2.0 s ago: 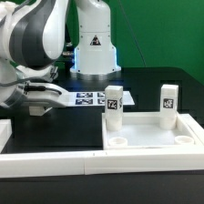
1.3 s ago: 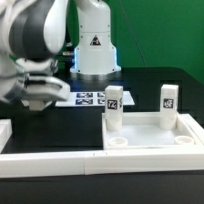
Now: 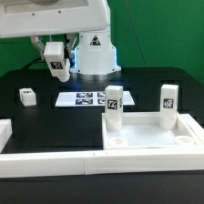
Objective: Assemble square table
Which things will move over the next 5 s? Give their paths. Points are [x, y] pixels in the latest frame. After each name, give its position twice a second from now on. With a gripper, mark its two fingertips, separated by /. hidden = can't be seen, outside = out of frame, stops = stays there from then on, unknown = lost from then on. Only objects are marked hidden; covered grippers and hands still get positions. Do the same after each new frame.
white table leg: [57, 61] [91, 60] [161, 66] [169, 79] [183, 88] [181, 96] [181, 105] [184, 111] [187, 115] [187, 118] [186, 120]
gripper: [50, 59]/[65, 58] [89, 52]/[106, 51] [153, 59]/[171, 56] [163, 78]/[181, 76] [175, 80]/[193, 80] [171, 88]/[189, 88] [169, 97]/[187, 97] [175, 103]/[193, 103] [179, 107]/[197, 107] [179, 110]/[196, 111] [169, 110]/outside

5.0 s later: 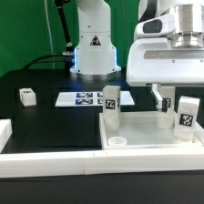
gripper: [169, 110]/outside [168, 110]/outside [162, 107]/[202, 108] [152, 107]/[193, 109] [169, 110]/outside [173, 109]/outside [178, 109]/outside [181, 109]/[199, 111] [176, 110]/[187, 113] [179, 109]/[184, 112] [171, 107]/[202, 113]

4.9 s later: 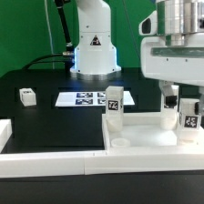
gripper: [172, 107]/[202, 113] [168, 107]/outside [167, 107]/outside [178, 108]/[197, 109] [177, 108]/[194, 110] [186, 108]/[191, 112] [190, 104]/[197, 111] [182, 104]/outside [172, 114]/outside [181, 115]/[202, 119] [185, 116]/[198, 120]

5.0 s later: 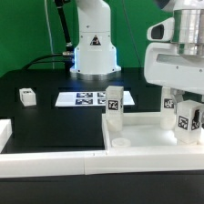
gripper: [185, 116]/[198, 120] [192, 116]/[195, 120] [196, 116]/[194, 120] [184, 115]/outside [174, 116]/outside [166, 116]/outside [174, 117]/[191, 118] [174, 115]/[183, 118] [182, 113]/[180, 116] [180, 110]/[190, 117] [174, 111]/outside

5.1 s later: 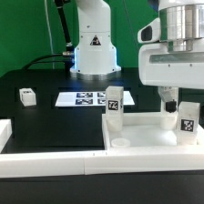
white table leg: [188, 124] [188, 124] [187, 124] [185, 124] [184, 124] [178, 123] stops
white square tabletop: [150, 133] [150, 133] [150, 133] [148, 133] [148, 132] [143, 131] stops
gripper: [172, 112]/outside [170, 115]/[201, 117] [177, 115]/[192, 117] [175, 114]/[185, 117] [179, 113]/[178, 117] [173, 112]/[168, 117] [174, 107]/[168, 116] [161, 87]/[154, 93] [162, 88]/[156, 95] [128, 78]/[129, 81] [112, 80]/[126, 81]

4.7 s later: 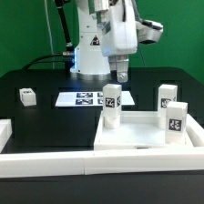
gripper: [116, 79]/[122, 81] [101, 82]/[120, 83] [59, 81]/[86, 81] [53, 81]/[83, 81] [25, 79]/[53, 77] [23, 81]/[50, 78] [19, 95]/[46, 91] [16, 96]/[42, 91] [14, 96]/[39, 91] [19, 97]/[43, 93] [20, 98]/[40, 94]

